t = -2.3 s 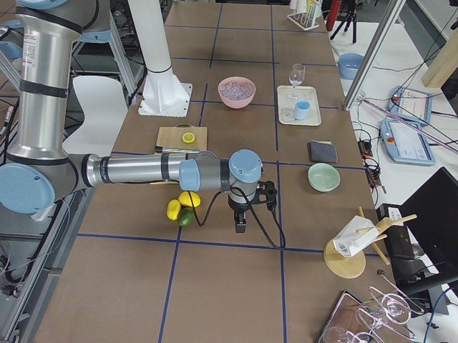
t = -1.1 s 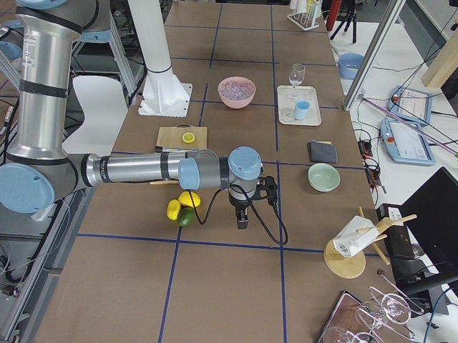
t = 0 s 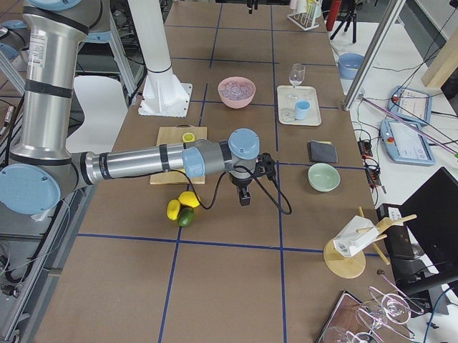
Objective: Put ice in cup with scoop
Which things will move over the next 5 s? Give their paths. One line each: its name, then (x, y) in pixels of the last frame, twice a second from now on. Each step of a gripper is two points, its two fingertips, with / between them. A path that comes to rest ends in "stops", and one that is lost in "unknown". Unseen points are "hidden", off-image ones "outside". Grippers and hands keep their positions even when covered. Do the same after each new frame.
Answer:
metal scoop: (244, 166) (244, 166) (244, 166) (244, 166) (244, 166) (244, 165) (244, 152) (245, 138) (244, 120) (243, 97) (240, 80)
robot's left gripper: (255, 14)/(249, 17) (255, 31)/(244, 32) (257, 48)/(244, 48) (258, 53)/(245, 53) (258, 54)/(244, 54) (258, 54)/(244, 54) (259, 56)/(245, 57) (251, 66)/(237, 66) (248, 74)/(234, 73) (249, 78)/(234, 77) (249, 79)/(235, 79)
robot's right gripper: (236, 174)/(242, 196) (234, 154)/(235, 173) (226, 146)/(224, 163) (218, 150)/(217, 165) (220, 158)/(219, 173) (221, 161)/(220, 171) (219, 158)/(219, 161) (219, 143)/(220, 147) (222, 130)/(224, 133) (224, 105)/(226, 108) (222, 83)/(224, 86)

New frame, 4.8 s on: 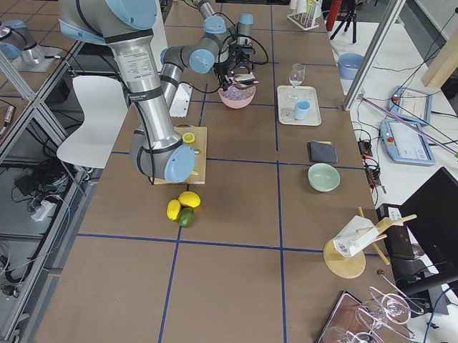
metal scoop: (243, 81) (237, 80) (231, 83) (230, 81) (230, 83) (230, 86) (231, 88) (233, 90) (234, 91) (236, 91) (238, 91)
robot's right gripper: (223, 88)/(225, 91) (219, 84)/(222, 86) (214, 86)/(217, 88) (214, 82)/(217, 83) (216, 79)/(220, 80) (217, 80)/(221, 81) (218, 82)/(221, 83) (221, 84)/(225, 85) (224, 89)/(228, 90) (224, 97)/(228, 98) (223, 104)/(227, 105)

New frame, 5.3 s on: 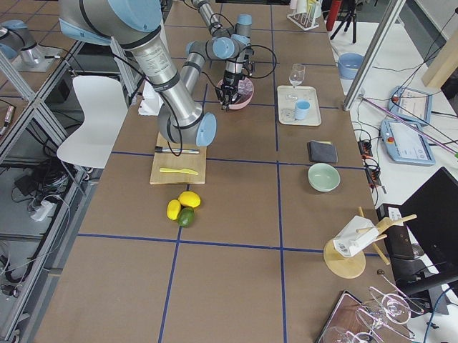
metal scoop: (240, 91) (240, 93) (240, 94) (241, 92) (241, 91) (240, 91) (240, 92) (240, 92) (242, 91) (247, 89) (253, 87)
scoopful of ice cubes: (243, 89) (243, 90) (244, 91) (244, 90) (244, 89) (243, 89) (243, 89) (243, 90) (245, 89) (250, 87) (256, 85)
robot's right gripper: (223, 110)/(227, 111) (223, 114)/(226, 115) (222, 113)/(226, 115) (224, 109)/(228, 111) (225, 109)/(228, 111) (224, 109)/(228, 110) (223, 109)/(226, 110) (222, 109)/(226, 111) (222, 109)/(226, 111) (224, 104)/(227, 106) (232, 102)/(234, 105)

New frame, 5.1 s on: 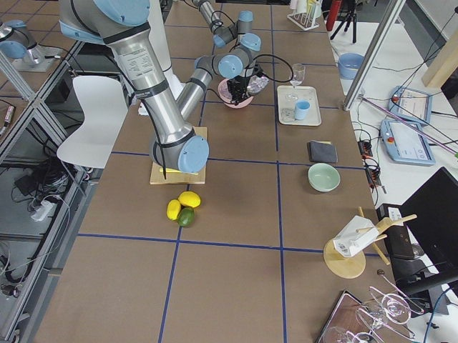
metal scoop: (254, 86) (266, 88) (278, 90) (285, 93) (289, 97) (292, 101) (291, 101) stops
scoopful of ice cubes: (257, 84) (269, 86) (281, 88) (289, 92) (292, 96) (296, 100) (297, 101) (298, 103) (299, 104) stops
robot's right gripper: (233, 102)/(236, 105) (243, 98)/(245, 101) (256, 98)/(258, 101) (260, 103)/(262, 106) (264, 106)/(266, 109) (267, 109)/(269, 112) (267, 107)/(269, 110) (267, 106)/(270, 108) (268, 105)/(270, 107) (268, 103)/(271, 105) (269, 101)/(272, 103)

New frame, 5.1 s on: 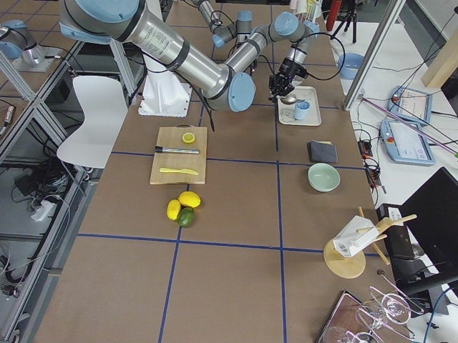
metal scoop: (288, 99) (288, 100) (285, 105) (280, 113) (271, 135) (260, 161) (250, 166) (245, 166) stops
robot's left gripper: (252, 76)/(237, 77) (251, 76)/(237, 77) (249, 76)/(235, 76) (252, 71)/(238, 70) (259, 62)/(246, 62) (264, 44)/(253, 45) (258, 31)/(249, 34) (257, 30)/(248, 33) (257, 31)/(248, 33) (258, 28)/(249, 31) (259, 15)/(252, 19)
robot's right gripper: (270, 101)/(273, 103) (269, 100)/(272, 102) (262, 112)/(265, 114) (249, 127)/(251, 130) (239, 152)/(240, 155) (231, 167)/(231, 171) (220, 167)/(220, 171) (216, 168)/(216, 172) (216, 163)/(216, 174) (220, 153)/(219, 169) (231, 146)/(228, 164)

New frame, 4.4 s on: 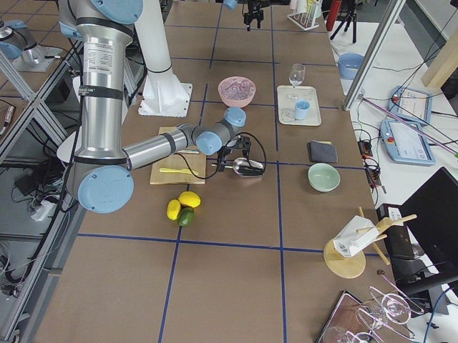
robot's left gripper: (258, 29)/(248, 32) (259, 19)/(251, 23) outside/(259, 3) outside outside outside stops
robot's right gripper: (219, 155)/(218, 171) (227, 146)/(225, 164) (239, 164)/(236, 184) (242, 191)/(241, 212) (240, 191)/(240, 213) (242, 189)/(245, 212) (251, 189)/(255, 210) (256, 185)/(260, 206) (253, 185)/(258, 206) (242, 195)/(245, 217) (241, 193)/(243, 215)

